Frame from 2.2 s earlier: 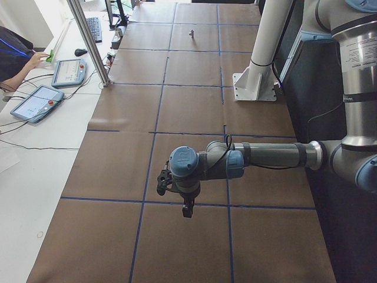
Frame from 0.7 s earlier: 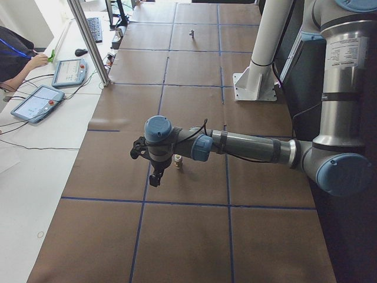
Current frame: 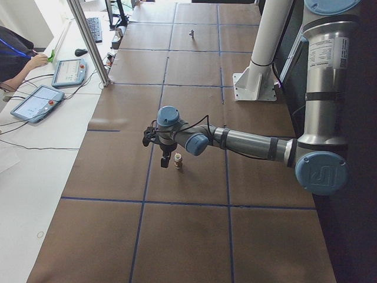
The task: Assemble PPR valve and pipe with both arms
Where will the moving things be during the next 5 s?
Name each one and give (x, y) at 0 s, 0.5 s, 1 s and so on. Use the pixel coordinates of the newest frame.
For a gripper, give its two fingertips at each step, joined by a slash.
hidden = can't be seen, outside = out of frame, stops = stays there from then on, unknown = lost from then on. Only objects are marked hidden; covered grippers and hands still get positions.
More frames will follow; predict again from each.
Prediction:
white and brass PPR valve: (178, 161) (178, 161) (178, 161) (178, 157) (179, 143) (180, 129) (185, 106) (190, 81) (192, 76) (190, 77) (188, 78)
robot's left gripper: (166, 166)/(171, 150) (171, 164)/(175, 149) (173, 164)/(177, 149) (175, 161)/(178, 153) (177, 155)/(178, 150) (176, 130)/(178, 125) (185, 97)/(186, 93) (189, 78)/(189, 75) (191, 74)/(191, 71) (188, 75)/(188, 72) (187, 77)/(186, 73)

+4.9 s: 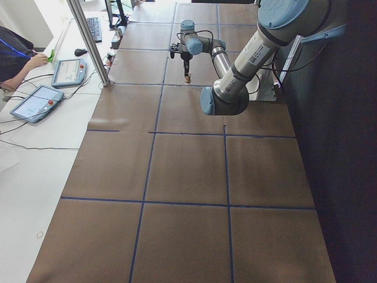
robot's left gripper: (187, 76)/(186, 73) (186, 78)/(186, 75) (186, 80)/(186, 74) (184, 78)/(183, 69) (178, 84)/(179, 74) (164, 108)/(169, 97) (152, 153)/(161, 139) (169, 193)/(175, 174) (180, 209)/(184, 188) stops
robot's right gripper: (195, 2)/outside (195, 2)/outside (195, 2)/outside (195, 2)/outside (195, 2)/outside (195, 2)/outside (194, 4)/outside (192, 10)/(192, 6) (195, 21)/(194, 17) (194, 29)/(192, 24) (191, 33)/(188, 27)

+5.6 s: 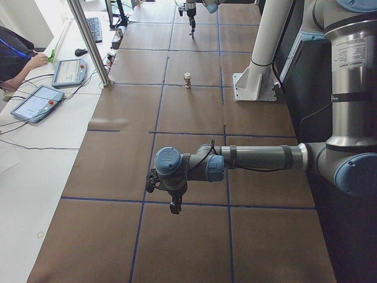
small metal pipe fitting: (191, 34) (191, 34) (191, 34) (191, 34) (188, 34) (183, 35) (185, 44) (187, 53) (188, 61) (188, 64) (187, 66)
robot's left gripper: (179, 210)/(184, 189) (179, 210)/(183, 189) (179, 210)/(183, 189) (178, 209)/(182, 189) (177, 209)/(182, 189) (176, 207)/(180, 187) (176, 208)/(182, 187) (170, 206)/(178, 185) stops
robot's right gripper: (193, 33)/(191, 28) (192, 35)/(190, 29) (193, 36)/(191, 31) (193, 37)/(192, 33) (192, 35)/(191, 34) (184, 37)/(184, 36) (178, 43)/(178, 41) (182, 53)/(182, 51) (192, 67)/(192, 64) (193, 70)/(192, 68) (189, 68)/(187, 65)

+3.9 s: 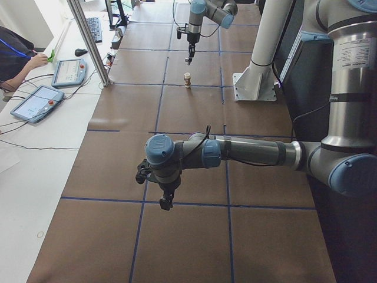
small metal pipe fitting: (188, 60) (188, 63) (187, 66) (186, 68) (186, 69) (186, 70) stops
robot's right gripper: (190, 63)/(190, 61) (193, 71)/(192, 68) (190, 68)/(188, 65) (187, 70)/(186, 67) (188, 71)/(187, 69) (188, 72)/(187, 69) stops

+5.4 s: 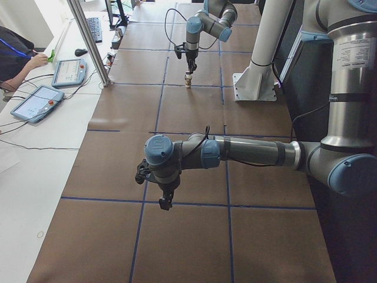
robot's right gripper: (191, 75)/(190, 72) (191, 75)/(190, 72) (193, 76)/(188, 68) (184, 69)/(181, 61) (166, 53)/(165, 46) (156, 35)/(154, 29) (162, 12)/(159, 6) (182, 1)/outside (188, 1)/outside stops

